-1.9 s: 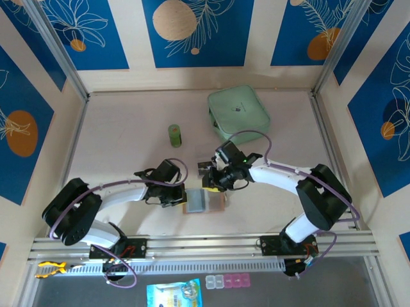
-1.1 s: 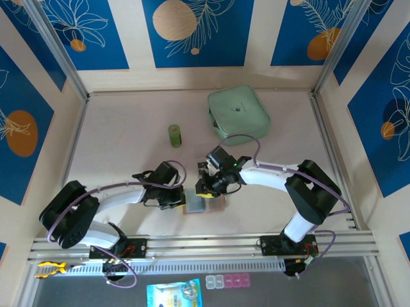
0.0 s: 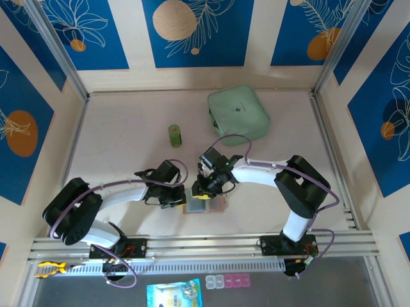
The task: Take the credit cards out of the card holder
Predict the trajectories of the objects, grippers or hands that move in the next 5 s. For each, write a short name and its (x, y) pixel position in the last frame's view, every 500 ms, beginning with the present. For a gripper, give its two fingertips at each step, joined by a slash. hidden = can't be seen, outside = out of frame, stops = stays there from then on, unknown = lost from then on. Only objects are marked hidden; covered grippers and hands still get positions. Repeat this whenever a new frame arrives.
robot's left gripper: (184, 200)/(184, 200) (184, 200)/(184, 200) (184, 200)/(184, 200) (183, 200)/(183, 200) (183, 195)/(185, 194) (190, 195)/(195, 193) (195, 194)/(198, 193) (204, 191)/(207, 190) (211, 194)/(216, 192) (209, 191)/(217, 189) (189, 190)/(196, 188)
robot's right gripper: (197, 190)/(203, 191) (197, 193)/(202, 193) (200, 193)/(206, 194) (204, 194)/(209, 195) (205, 195)/(210, 196) (205, 195)/(210, 196) (206, 192)/(211, 193) (216, 185)/(221, 187) (226, 182)/(231, 183) (227, 183)/(232, 185) (216, 185)/(222, 186)

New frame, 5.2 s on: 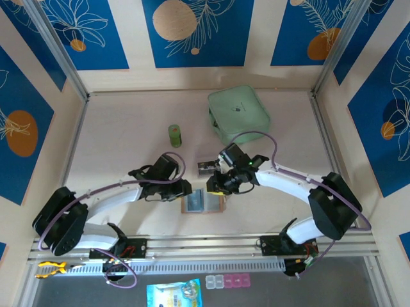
robot's left gripper: (183, 192)/(190, 189) (179, 194)/(183, 192) (184, 196)/(187, 195) (188, 196)/(189, 196) (188, 197)/(189, 196) (188, 197)/(189, 196) (188, 197)/(189, 197) (188, 195)/(189, 195) (192, 197)/(193, 197) stops
robot's right gripper: (212, 185)/(217, 186) (203, 187)/(208, 188) (200, 190)/(205, 191) (200, 190)/(205, 191) (200, 193)/(205, 194) (201, 193)/(205, 194) (203, 193)/(207, 194) (204, 192)/(209, 193) stops

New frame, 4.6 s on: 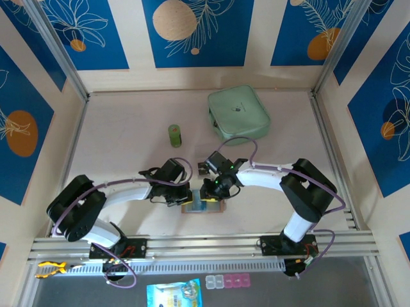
blue credit card: (199, 200) (199, 200) (200, 200) (200, 200) (206, 198) (210, 192) (213, 172) (214, 156) (213, 156) (211, 155) (209, 153)
robot's left gripper: (192, 198)/(192, 198) (192, 198)/(192, 198) (192, 198)/(192, 198) (192, 198)/(192, 198) (192, 198)/(192, 198) (192, 198)/(193, 198) (190, 199)/(191, 198) (186, 195)/(187, 195) (183, 196)/(185, 196) stops
robot's right gripper: (207, 192)/(212, 193) (206, 194)/(211, 195) (207, 192)/(210, 194) (207, 191)/(208, 192) (214, 191)/(215, 191) (219, 185)/(220, 185) (223, 163)/(224, 162) (224, 145)/(224, 144) (220, 148)/(220, 147) (220, 154)/(220, 154) (218, 146)/(218, 146)

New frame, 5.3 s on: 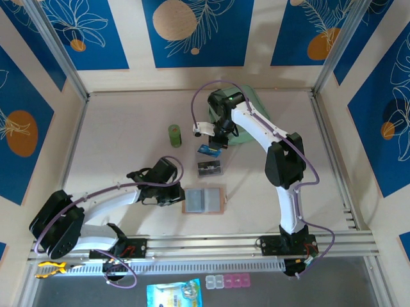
blue credit card: (209, 151) (210, 155) (211, 160) stops
robot's right gripper: (218, 145)/(218, 145) (219, 150)/(219, 150) (218, 156)/(218, 155) (214, 153)/(215, 151) (217, 143)/(217, 143) (215, 149)/(216, 149) (216, 146)/(216, 145) (213, 157)/(213, 157) (204, 183)/(205, 184) (199, 190)/(203, 191) (201, 194)/(205, 195)

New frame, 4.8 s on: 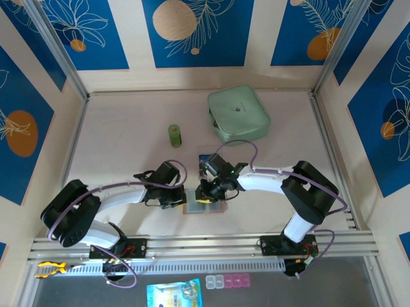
robot's left gripper: (185, 199)/(185, 199) (184, 199)/(185, 199) (184, 199)/(184, 199) (191, 195)/(193, 194) (194, 197)/(197, 196) (198, 197)/(200, 197) (208, 193)/(211, 192) (215, 196)/(222, 195) (213, 196)/(223, 194) (205, 194)/(216, 191) (193, 191)/(202, 188)
robot's right gripper: (200, 193)/(204, 194) (203, 195)/(207, 196) (206, 194)/(209, 195) (207, 195)/(210, 196) (207, 195)/(210, 196) (209, 190)/(213, 192) (220, 185)/(224, 187) (234, 187)/(240, 190) (235, 191)/(242, 195) (235, 191)/(242, 194) (224, 187)/(230, 189)

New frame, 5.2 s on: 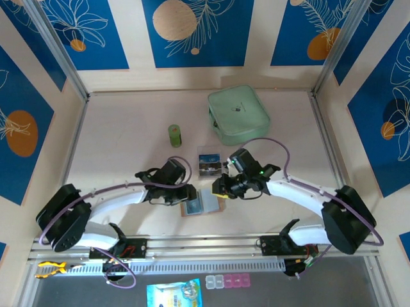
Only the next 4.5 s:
robot's right gripper: (216, 186)/(221, 188) (208, 190)/(213, 191) (211, 192)/(216, 193) (209, 196)/(214, 197) (212, 199)/(216, 200) (205, 192)/(209, 193) (202, 193)/(206, 194) stops

